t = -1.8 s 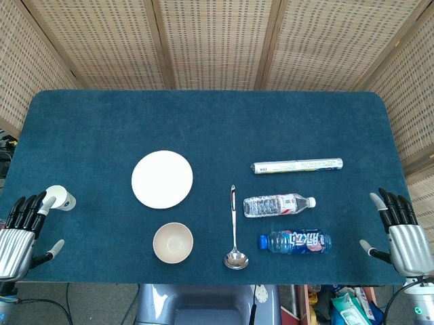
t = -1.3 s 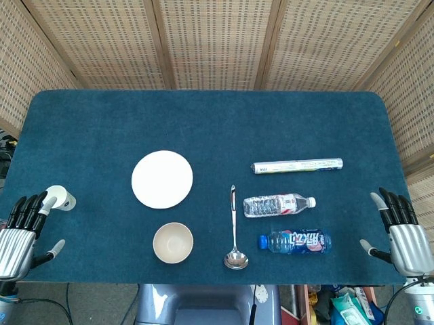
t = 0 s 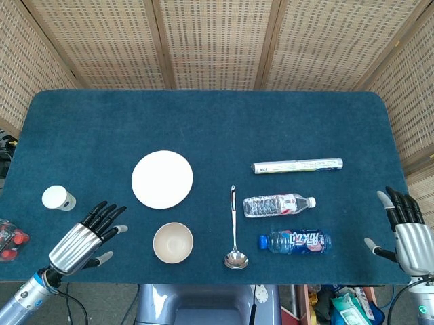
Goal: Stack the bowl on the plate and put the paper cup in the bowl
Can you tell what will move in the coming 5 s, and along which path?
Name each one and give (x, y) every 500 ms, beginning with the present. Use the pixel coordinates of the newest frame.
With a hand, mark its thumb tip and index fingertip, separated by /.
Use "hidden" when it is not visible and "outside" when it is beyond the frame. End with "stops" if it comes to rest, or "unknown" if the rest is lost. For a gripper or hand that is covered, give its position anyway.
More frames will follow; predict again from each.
beige bowl: (173, 242) (173, 242) (173, 242) (173, 242) (173, 242) (172, 239) (166, 225) (155, 202) (156, 185) (159, 177) (159, 174)
left robot hand: (112, 253)/(127, 228) (126, 253)/(141, 233) (138, 253)/(152, 235) (147, 252)/(160, 237) (153, 252)/(164, 240) (155, 251)/(163, 241) (151, 242)/(157, 233) (141, 220)/(146, 210) (144, 201)/(149, 191) (148, 192)/(153, 182) (149, 190)/(153, 179)
right robot hand: (366, 239)/(378, 192) (367, 239)/(380, 192) (368, 238)/(382, 191) (370, 238)/(385, 191) (372, 238)/(388, 190) (373, 238)/(390, 190) (374, 238)/(391, 190) (371, 238)/(387, 191) stops

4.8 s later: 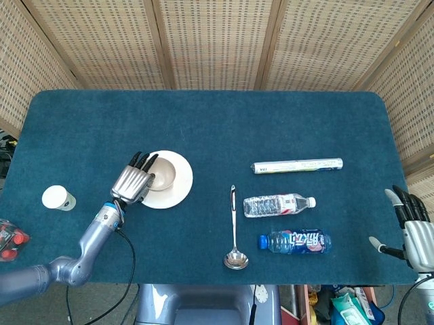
left robot hand: (148, 190)/(153, 179) (148, 191)/(154, 177) (140, 200)/(149, 172) (112, 202)/(120, 174) (64, 213)/(68, 190) (34, 213)/(36, 195) (34, 214)/(36, 200) (47, 213)/(49, 199) (57, 213)/(58, 201) (55, 208)/(57, 202) (53, 197)/(56, 190)

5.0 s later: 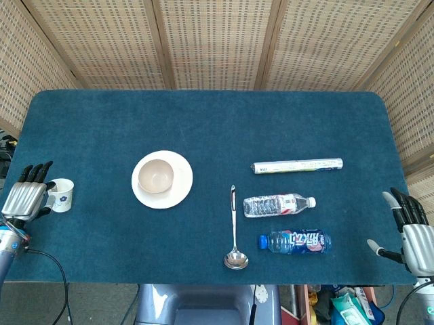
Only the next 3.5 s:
white paper cup: (60, 194) (99, 177) (131, 170) (151, 167) (161, 168) (156, 173) stops
left robot hand: (53, 196)/(56, 189) (90, 182)/(94, 175) (122, 174)/(127, 169) (144, 172)/(148, 166) (155, 174)/(160, 167) (150, 183)/(155, 167) (138, 187)/(144, 160) (133, 183)/(138, 151)
right robot hand: (368, 240)/(384, 193) (372, 240)/(389, 192) (374, 239)/(393, 191) (378, 237)/(397, 190) stops

